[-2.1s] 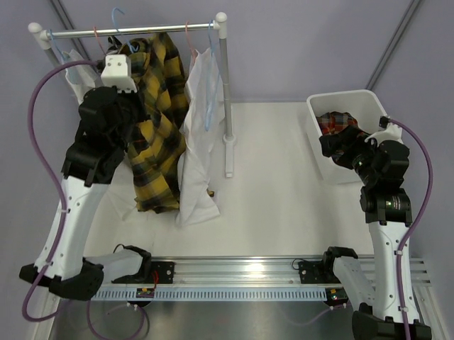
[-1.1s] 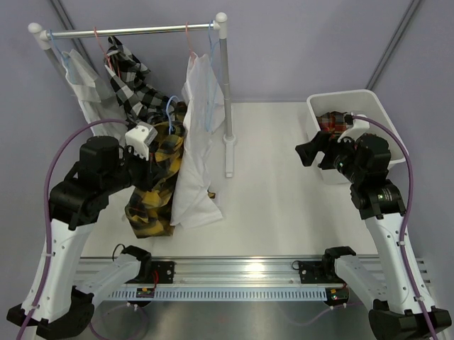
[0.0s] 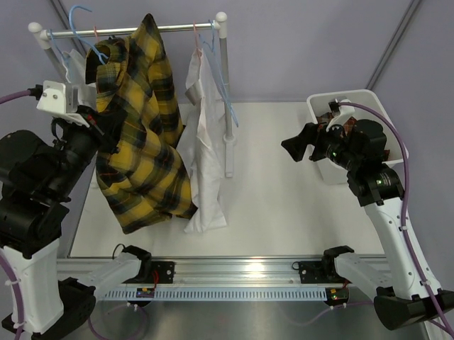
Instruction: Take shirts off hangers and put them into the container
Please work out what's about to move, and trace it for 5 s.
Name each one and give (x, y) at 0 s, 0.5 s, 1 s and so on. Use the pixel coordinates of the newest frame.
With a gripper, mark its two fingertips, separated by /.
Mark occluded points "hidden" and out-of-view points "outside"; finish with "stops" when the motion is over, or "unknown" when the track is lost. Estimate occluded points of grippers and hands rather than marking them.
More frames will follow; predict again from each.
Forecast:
yellow plaid shirt: (142, 135) (172, 132) (200, 143) (221, 167) (233, 185) (240, 198) (243, 201) (245, 203) stops
blue hanger: (119, 74) (153, 92) (187, 107) (218, 118) (249, 135) (278, 150) (289, 155) (293, 157) (294, 159) stops
white shirt: (204, 145) (212, 145) (221, 144) (229, 142) (231, 139) stops
robot's left gripper: (125, 109)/(125, 109) (144, 116)/(145, 116) (165, 145)/(165, 145) (200, 137)/(200, 138) (222, 160)/(222, 160) (259, 163)/(259, 163) (272, 166)/(272, 166) (270, 164)/(275, 171) (265, 147)/(281, 165) (273, 146)/(284, 157) (280, 156)/(280, 156)
robot's right gripper: (283, 142)/(305, 137) (282, 145)/(303, 140) (287, 144)/(310, 140) (326, 138)/(356, 144) (324, 141)/(354, 142) (301, 135)/(324, 127) (288, 129)/(305, 121) (290, 126)/(291, 126) (292, 129)/(293, 129) stops

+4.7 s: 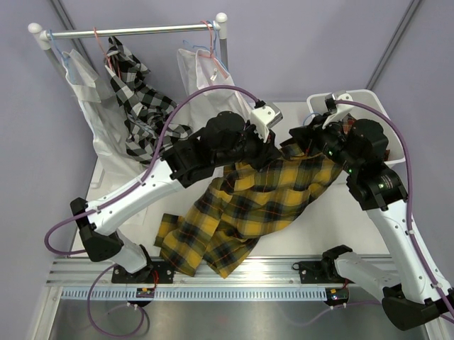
yellow plaid shirt: (246, 203) (245, 205) (246, 203) (252, 201) (254, 203) (255, 205) stops
blue hanger: (294, 159) (289, 164) (294, 162) (296, 161) (294, 161) (289, 165) (283, 168) (278, 168) (238, 167) (191, 130) (150, 92)
robot's left gripper: (278, 152)/(280, 154) (274, 158)/(274, 158) (247, 159)/(247, 159) (221, 185)/(221, 185) (225, 188)/(240, 204) (211, 153)/(230, 178) (242, 176)/(254, 193) (248, 184)/(248, 184) (212, 194)/(212, 194) (167, 193)/(167, 193) (141, 127)/(141, 127)
robot's right gripper: (292, 130)/(293, 129) (290, 136)/(292, 135) (303, 135)/(304, 134) (311, 134)/(312, 134) (311, 128)/(312, 128) (290, 140)/(291, 140) (282, 139)/(283, 138) (280, 139)/(285, 136) (281, 160)/(302, 147) (290, 169)/(311, 155) (288, 173)/(309, 161)

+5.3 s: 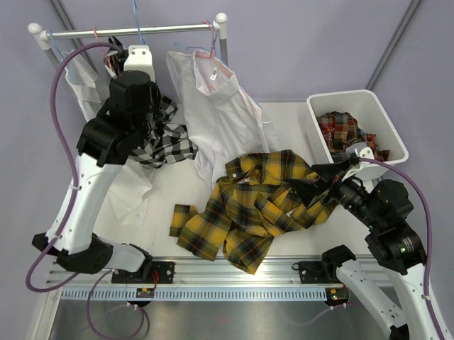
yellow plaid shirt: (257, 206) (257, 206) (257, 206) (257, 206) (268, 193) (288, 170) (307, 147) (362, 89) (350, 105) (342, 121) (341, 129)
blue hanger: (146, 64) (151, 77) (152, 81) (154, 81) (156, 80) stops
robot's left gripper: (146, 95)/(146, 95) (153, 107)/(153, 107) (135, 110)/(164, 108) (128, 119)/(159, 118) (126, 143)/(155, 141) (115, 142)/(146, 138) stops
robot's right gripper: (291, 178)/(312, 165) (290, 180)/(310, 167) (286, 179)/(307, 168) (261, 195)/(282, 192) (255, 207)/(277, 209) (272, 207)/(272, 207) (331, 134)/(331, 134) (420, 44)/(420, 44) (417, 38)/(417, 38) (375, 106)/(375, 106) (372, 131)/(372, 131)

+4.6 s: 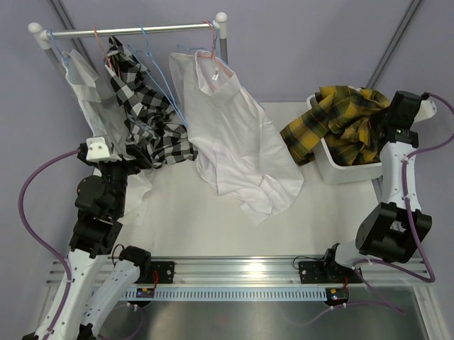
yellow plaid shirt: (342, 125) (341, 130) (339, 132) (341, 131) (343, 131) (343, 131) (342, 128) (350, 124) (352, 130) (349, 131) (348, 132)
robot's right gripper: (376, 117)/(376, 117) (368, 141)/(368, 141) (363, 140)/(373, 150) (344, 109)/(365, 123) (300, 150)/(319, 162) (295, 145)/(308, 154) (305, 132)/(305, 132) (387, 99)/(387, 99) (405, 121)/(405, 121) (356, 131)/(356, 131) (347, 141)/(351, 143)

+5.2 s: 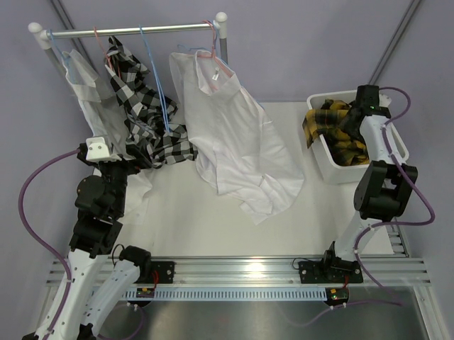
robot's right gripper: (347, 131)/(362, 141) (323, 134)/(342, 145) (296, 145)/(313, 155) (300, 138)/(315, 148) (309, 137)/(312, 139) (314, 128)/(314, 128) (360, 109)/(360, 109) (341, 143)/(341, 143) (340, 134)/(347, 139) (359, 105)/(383, 122) (357, 133)/(384, 147)

